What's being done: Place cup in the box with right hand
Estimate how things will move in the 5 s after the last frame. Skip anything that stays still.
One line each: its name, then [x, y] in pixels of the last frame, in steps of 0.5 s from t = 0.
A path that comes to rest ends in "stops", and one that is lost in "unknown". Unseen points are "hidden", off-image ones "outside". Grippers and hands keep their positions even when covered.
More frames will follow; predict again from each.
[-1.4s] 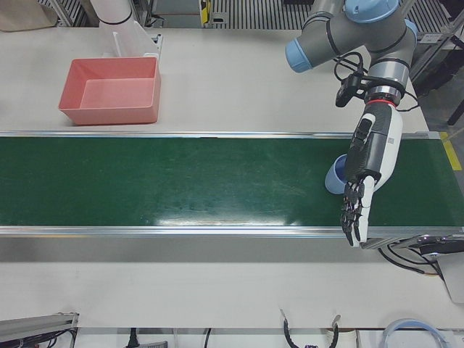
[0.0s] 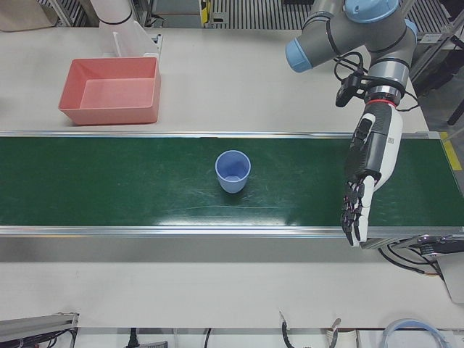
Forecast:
blue plastic cup: [233, 171] [190, 171] [147, 171] [103, 170] [56, 170] hidden hidden hidden hidden hidden hidden

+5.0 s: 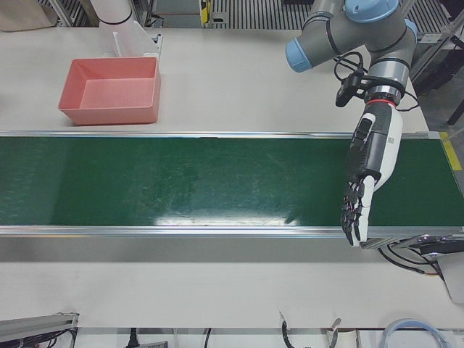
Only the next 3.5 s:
blue plastic cup: hidden hidden hidden [75, 64] [105, 72] [133, 80] stops

